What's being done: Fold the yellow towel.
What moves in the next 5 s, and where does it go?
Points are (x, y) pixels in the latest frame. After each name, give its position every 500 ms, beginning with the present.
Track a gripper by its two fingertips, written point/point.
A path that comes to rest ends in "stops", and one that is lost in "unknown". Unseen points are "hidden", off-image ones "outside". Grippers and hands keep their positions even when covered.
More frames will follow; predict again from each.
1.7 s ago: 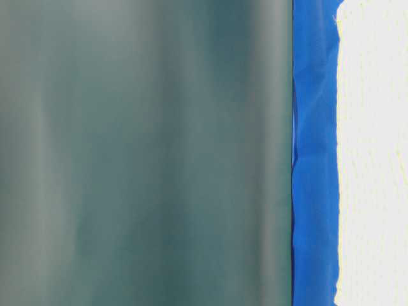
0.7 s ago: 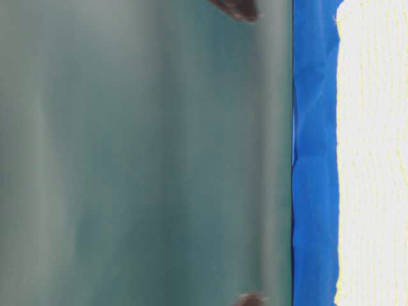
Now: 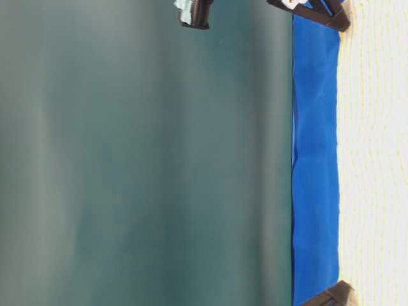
yellow checked towel: (374, 153) (373, 153) (364, 152) (353, 151) (360, 147) (381, 140) (394, 146) stops
right gripper: (348, 27)/(343, 29) (344, 27)/(341, 29) (323, 29)/(320, 32) (297, 30)/(293, 34) (304, 23)/(300, 27) outside outside outside outside outside outside
left gripper: (353, 288)/(342, 282) (351, 285)/(344, 280) (332, 288)/(326, 283) (312, 295)/(305, 291) (328, 303)/(321, 299) outside outside outside outside outside outside

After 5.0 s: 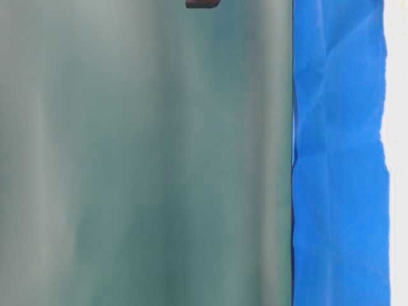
yellow checked towel: (397, 147) (383, 147) (369, 148) (343, 157) (316, 180) (327, 131) (321, 60) (329, 52) (342, 77) (354, 105) (357, 119)
right gripper: outside outside outside outside (239, 49)/(235, 53) (230, 87)/(225, 90) (244, 99)/(240, 102) (249, 79)/(246, 82) (250, 99)/(247, 102) (251, 129)/(247, 133) (264, 148)/(259, 152)
left gripper: outside outside outside outside (247, 292)/(238, 285) (266, 147)/(255, 140) (270, 21)/(257, 20) (312, 0)/(298, 0) (338, 37)/(322, 34) (357, 83)/(340, 75) (370, 116)/(346, 110)

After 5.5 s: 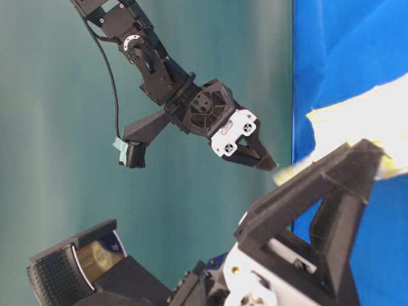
yellow checked towel: (361, 133) (362, 155) (362, 157) (362, 157) (362, 157) (362, 157) (362, 160) (361, 166) (358, 166) (356, 166) (360, 165)
right gripper: (277, 166)/(270, 170) (242, 151)/(235, 155) (223, 101)/(215, 106) (227, 89)/(219, 95) (263, 100)/(256, 106) (305, 115)/(299, 120) (327, 122)/(321, 127) (321, 120)/(317, 125) (313, 119)/(309, 123) (306, 117)/(301, 122) (317, 112)/(311, 118)
left gripper: (382, 149)/(351, 145) (309, 224)/(288, 203) (244, 233)/(232, 222) (232, 226)/(221, 217) (267, 211)/(258, 204) (309, 194)/(303, 188) (330, 185)/(325, 181) (323, 187)/(317, 183) (320, 188)/(315, 184) (318, 189)/(312, 185) (337, 193)/(330, 188)

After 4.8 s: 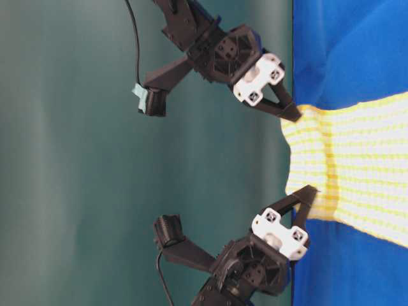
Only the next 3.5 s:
yellow checked towel: (354, 166) (370, 164) (383, 162) (383, 163) (383, 165) (383, 166) stops
right gripper: (301, 116)/(296, 121) (343, 105)/(336, 112) (382, 99)/(374, 108) (390, 98)/(375, 106) (399, 96)/(377, 105) (401, 90)/(369, 103) (243, 30)/(226, 36) outside
left gripper: (317, 190)/(310, 185) (371, 198)/(362, 192) (407, 233)/(407, 228) (407, 234)/(407, 227) (407, 234)/(407, 227) (405, 240)/(390, 230) (286, 294)/(273, 287) outside

